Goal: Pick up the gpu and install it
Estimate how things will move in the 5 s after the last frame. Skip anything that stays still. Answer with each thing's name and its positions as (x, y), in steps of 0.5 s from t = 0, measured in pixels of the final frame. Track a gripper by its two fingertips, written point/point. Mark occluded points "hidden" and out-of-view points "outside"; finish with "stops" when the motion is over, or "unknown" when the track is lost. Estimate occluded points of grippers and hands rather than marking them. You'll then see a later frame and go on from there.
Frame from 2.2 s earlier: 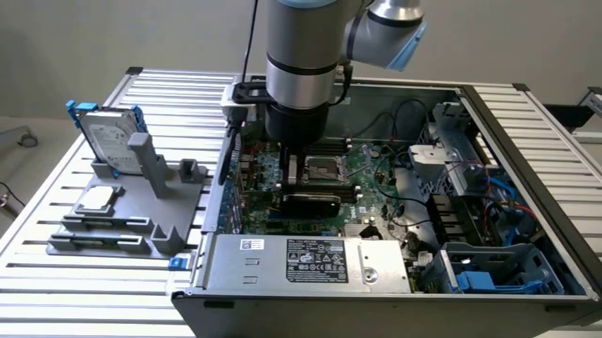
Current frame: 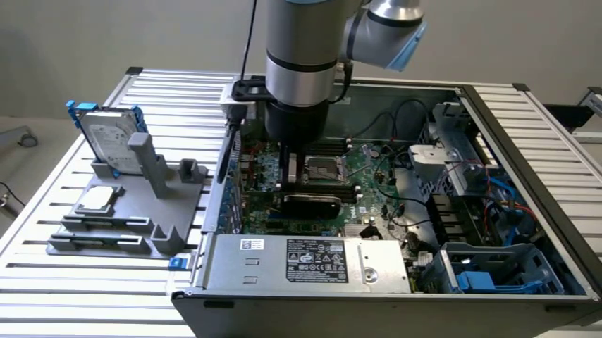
gripper: (288, 189)/(288, 189) (288, 186)/(288, 186) (284, 186)/(284, 186) (280, 187)/(280, 187) (275, 188)/(275, 189) (270, 188)/(270, 189) (265, 188)/(265, 189) (260, 189)/(260, 189) (256, 189)/(256, 189) (253, 187)/(253, 187) (250, 185)/(250, 186)

